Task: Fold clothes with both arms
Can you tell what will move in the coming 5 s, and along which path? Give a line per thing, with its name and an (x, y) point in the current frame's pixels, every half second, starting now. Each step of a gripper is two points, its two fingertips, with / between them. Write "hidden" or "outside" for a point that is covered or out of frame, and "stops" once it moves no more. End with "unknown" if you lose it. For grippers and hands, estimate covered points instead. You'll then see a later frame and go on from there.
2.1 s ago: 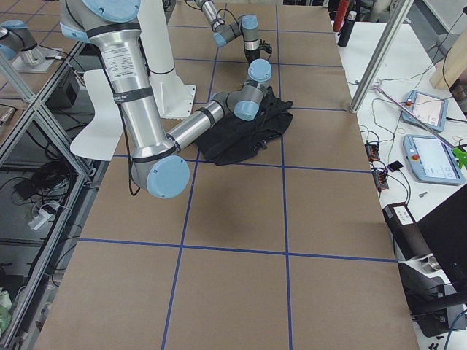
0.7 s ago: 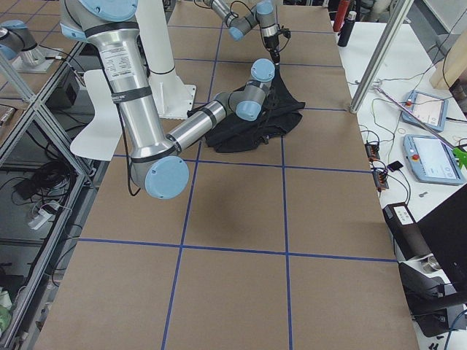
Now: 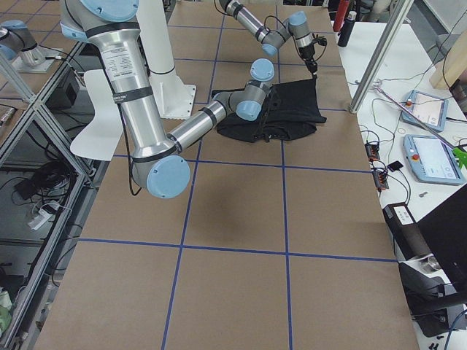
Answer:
robot's left gripper: (315, 79)/(315, 79) (325, 81)/(325, 81) (326, 76)/(329, 78) (316, 67)/(320, 70) (308, 63)/(312, 65) stops
robot's right gripper: (268, 100)/(253, 111) (274, 98)/(259, 110) (269, 92)/(257, 105) (243, 96)/(236, 108) (226, 103)/(226, 112) (225, 107)/(227, 113) (225, 111)/(226, 115) (225, 114)/(225, 115) (227, 114)/(227, 114) (220, 124)/(220, 124) (224, 126)/(224, 126)

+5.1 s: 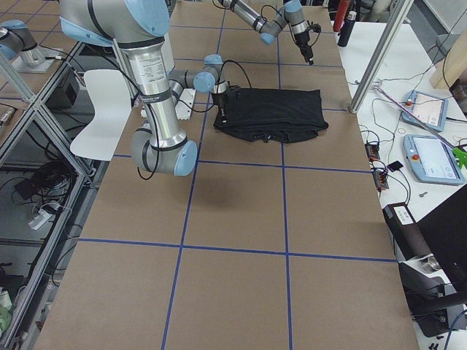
robot's left gripper: (307, 63)/(311, 65) (307, 63)/(311, 65) (307, 63)/(311, 65) (307, 63)/(311, 65) (307, 63)/(311, 65) (307, 63)/(311, 65) (307, 62)/(311, 65) (308, 62)/(311, 64) (308, 62)/(311, 64) (290, 61)/(294, 61) (256, 71)/(261, 69)
robot's right gripper: (225, 125)/(225, 126) (230, 115)/(227, 122) (234, 117)/(225, 126) (234, 122)/(223, 131) (234, 121)/(221, 130) (233, 123)/(220, 131) (231, 124)/(220, 131) (228, 128)/(224, 130) (226, 126)/(225, 126) (224, 122)/(224, 122) (223, 119)/(223, 120)

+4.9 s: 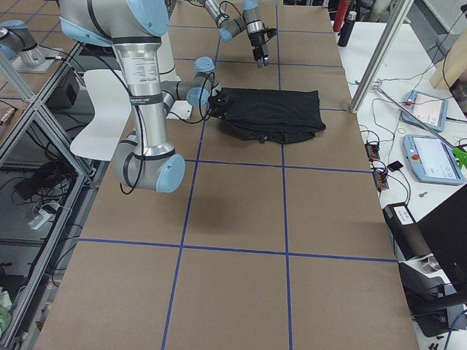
black T-shirt: (271, 115) (271, 115) (271, 115) (271, 115) (271, 115) (271, 115) (271, 115) (271, 115) (269, 114) (266, 113) (256, 110)
robot's left gripper: (261, 69)/(266, 67) (231, 81)/(237, 81) (221, 81)/(227, 81) (219, 84)/(224, 85) (220, 87)/(224, 87) (220, 88)/(224, 88) (220, 88)/(224, 89) (220, 88)/(223, 89) (221, 89)/(221, 89) (215, 83)/(215, 83) (211, 72)/(211, 72)
robot's right gripper: (223, 119)/(223, 120) (223, 119)/(223, 119) (223, 119)/(223, 120) (223, 120)/(223, 120) (223, 119)/(223, 120) (223, 119)/(223, 120) (223, 119)/(223, 120) (223, 119)/(223, 120) (223, 120)/(223, 120) (220, 119)/(220, 120) (208, 110)/(207, 111)

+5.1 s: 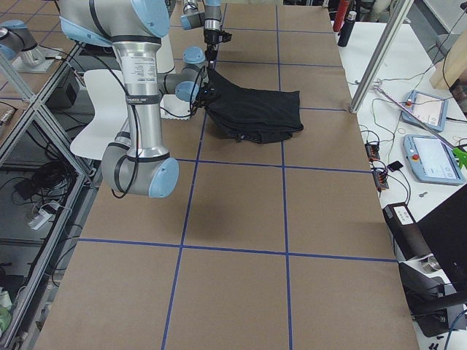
black T-shirt: (255, 110) (261, 112) (267, 113) (271, 115) (274, 116) stops
robot's left gripper: (211, 70)/(211, 70) (233, 61)/(233, 61) (261, 65)/(261, 65) (282, 75)/(284, 75) (304, 73)/(310, 73) (302, 65)/(309, 65) (300, 46)/(304, 47) (300, 33)/(301, 35) (297, 31)/(298, 33) stops
robot's right gripper: (207, 109)/(206, 109) (226, 105)/(226, 106) (257, 109)/(256, 110) (288, 120)/(287, 120) (318, 118)/(308, 124) (312, 107)/(298, 118) (279, 101)/(276, 104) (269, 102)/(269, 102) (287, 101)/(287, 101) (308, 96)/(308, 96) (311, 97)/(311, 97)

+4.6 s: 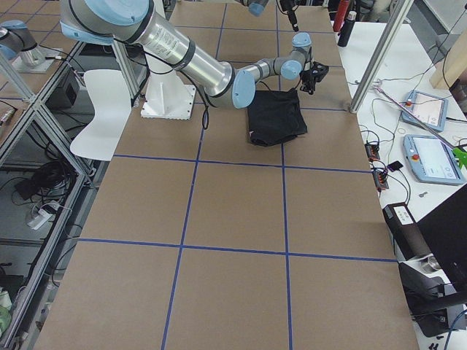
robot's left gripper: (295, 30)/(296, 32) (294, 29)/(295, 31) (292, 24)/(291, 28) (291, 12)/(286, 18) outside/(279, 4) outside outside outside outside outside outside
robot's right gripper: (310, 94)/(310, 94) (310, 102)/(310, 102) (304, 134)/(303, 138) (298, 180)/(295, 198) (280, 221)/(283, 247) (271, 232)/(274, 259) (269, 229)/(272, 257) (256, 227)/(259, 254) (251, 223)/(255, 249) (251, 223)/(257, 249) (252, 217)/(258, 242)

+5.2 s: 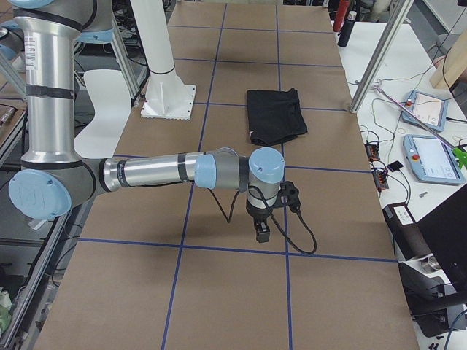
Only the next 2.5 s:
robot's right gripper: (253, 213)/(260, 238) (253, 208)/(260, 233) (251, 205)/(258, 230) (253, 203)/(260, 227) (255, 200)/(263, 224) (257, 197)/(266, 221)

